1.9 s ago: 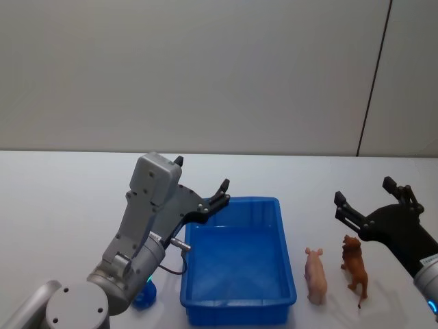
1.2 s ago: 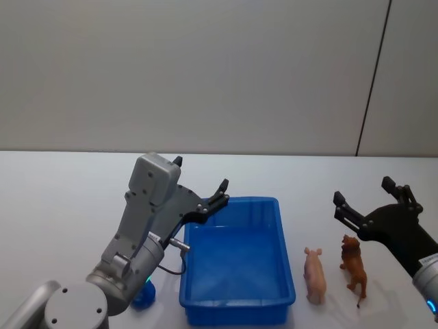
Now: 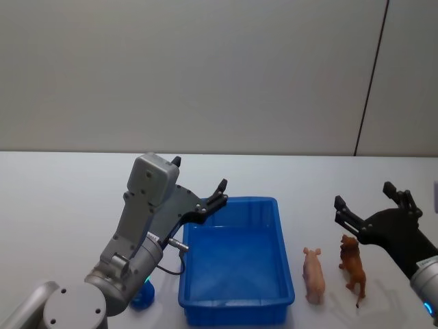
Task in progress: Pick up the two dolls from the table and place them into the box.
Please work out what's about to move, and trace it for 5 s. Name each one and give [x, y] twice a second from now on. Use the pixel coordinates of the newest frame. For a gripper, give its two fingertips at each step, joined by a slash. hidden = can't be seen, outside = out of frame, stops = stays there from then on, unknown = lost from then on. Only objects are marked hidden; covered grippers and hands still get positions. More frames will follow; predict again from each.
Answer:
brown toy lion: [353, 266] [353, 266] [353, 266] [353, 266] [354, 265] [356, 258] [348, 234] [319, 217] [291, 229] [270, 256] [260, 262]
robot's right gripper: [337, 203]/[382, 189] [343, 222]/[387, 210] [342, 245]/[384, 234] [338, 267]/[378, 256] [339, 276]/[368, 269] [349, 275]/[361, 272] [347, 251]/[359, 248] [319, 232]/[331, 228] [272, 232]/[283, 227] [246, 237]/[266, 226] [247, 236]/[283, 218]

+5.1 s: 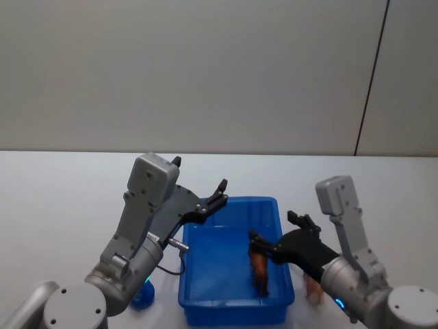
pink toy pig: [314, 276] [314, 276] [314, 276] [314, 276] [314, 276] [316, 274] [321, 265] [313, 247] [282, 228] [253, 236] [227, 261]
robot's right gripper: [252, 235]/[288, 217] [280, 245]/[320, 230] [300, 265]/[341, 253] [304, 276]/[344, 264] [296, 280]/[336, 268] [302, 283]/[326, 276] [313, 277]/[329, 272] [311, 250]/[327, 245] [279, 233]/[295, 226] [233, 245]/[252, 234] [220, 255]/[255, 236]

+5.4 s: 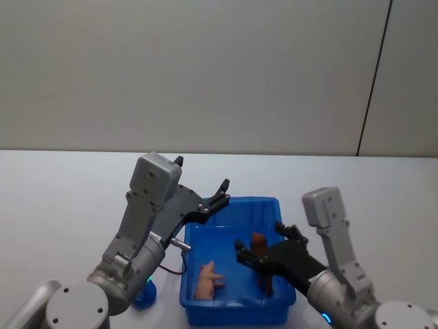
round blue toy: [142, 293] [142, 293] [142, 293] [142, 293] [142, 293] [142, 293] [142, 293] [142, 293] [142, 293] [141, 293] [144, 281]
robot's left gripper: [177, 159]/[221, 180] [177, 159]/[221, 180] [177, 159]/[220, 180] [159, 170]/[204, 188] [135, 199]/[180, 211] [121, 236]/[165, 245] [110, 263]/[153, 272] [110, 275]/[152, 284] [115, 280]/[155, 289] [126, 281]/[149, 286] [135, 275]/[145, 278]
robot's right gripper: [237, 245]/[274, 227] [279, 232]/[320, 218] [312, 232]/[355, 223] [324, 233]/[367, 225] [327, 233]/[371, 225] stops

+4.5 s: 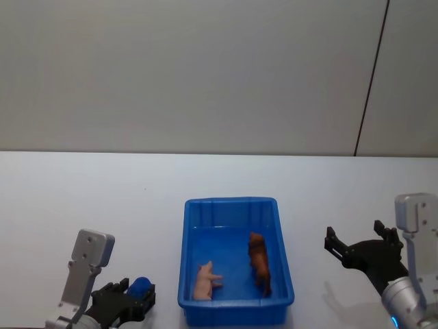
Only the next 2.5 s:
round blue toy: [141, 293] [144, 281] [152, 258] [175, 220] [210, 222] [239, 259]
robot's left gripper: [126, 281]/[149, 286] [135, 275]/[145, 278] [146, 248]/[153, 250] [169, 209]/[174, 211] [208, 184]/[220, 192] [230, 170]/[258, 194]

